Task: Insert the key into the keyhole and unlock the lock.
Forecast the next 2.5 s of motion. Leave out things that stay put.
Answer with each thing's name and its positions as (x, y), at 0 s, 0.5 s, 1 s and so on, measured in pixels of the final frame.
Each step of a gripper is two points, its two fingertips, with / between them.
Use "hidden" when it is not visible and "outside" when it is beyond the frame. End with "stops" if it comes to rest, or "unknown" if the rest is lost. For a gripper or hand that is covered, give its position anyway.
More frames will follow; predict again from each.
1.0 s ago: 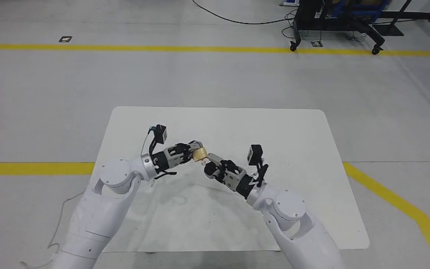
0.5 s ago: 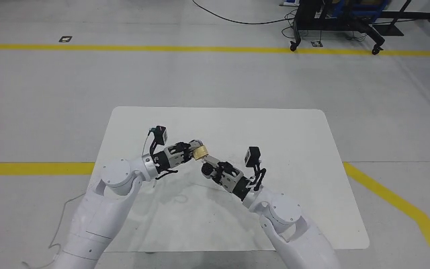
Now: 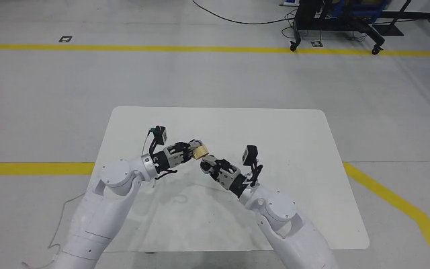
brass padlock: (200, 151) (200, 148) (201, 145) (195, 141) (211, 159) (222, 170)
small silver key: (204, 158) (206, 155) (210, 150) (203, 149) (216, 169) (225, 179)
robot's left gripper: (202, 144)/(202, 144) (201, 143)/(201, 142) (200, 141)/(200, 141) (192, 133)/(192, 133) (210, 149)/(210, 149) (226, 167)/(226, 167)
robot's right gripper: (203, 156)/(203, 158) (206, 152)/(206, 153) (209, 148)/(209, 149) (224, 134)/(206, 161) (292, 117)/(271, 141) (292, 116)/(271, 141)

